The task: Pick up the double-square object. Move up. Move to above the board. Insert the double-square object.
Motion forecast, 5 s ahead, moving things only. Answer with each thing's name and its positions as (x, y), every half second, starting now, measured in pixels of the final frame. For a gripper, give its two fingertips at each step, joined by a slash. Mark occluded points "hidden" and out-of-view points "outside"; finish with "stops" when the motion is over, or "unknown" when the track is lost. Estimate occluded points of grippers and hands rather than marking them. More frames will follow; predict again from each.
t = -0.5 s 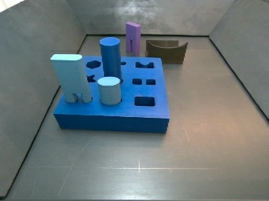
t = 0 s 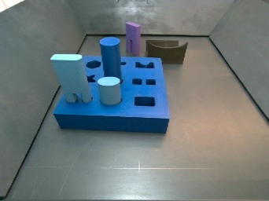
purple double-square peg: (133, 39) (133, 39) (133, 39) (132, 38) (132, 37) (133, 32) (134, 25) (134, 22) hidden hidden hidden
gripper: (147, 3)/(120, 2) (148, 16)/(124, 13) (142, 35)/(123, 29) (136, 39)/(129, 36) (136, 38)/(129, 35) (136, 38)/(128, 35) (137, 34)/(129, 31) (139, 15)/(131, 13) outside outside outside

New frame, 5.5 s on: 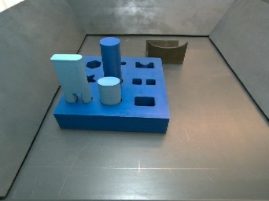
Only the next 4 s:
purple double-square peg: hidden hidden hidden hidden (151, 5) (154, 33) (150, 54) (147, 62) (145, 67)
gripper: outside outside outside outside outside (166, 37)/(147, 35) (160, 58)/(143, 57) (157, 62)/(140, 61) (154, 67)/(138, 67)

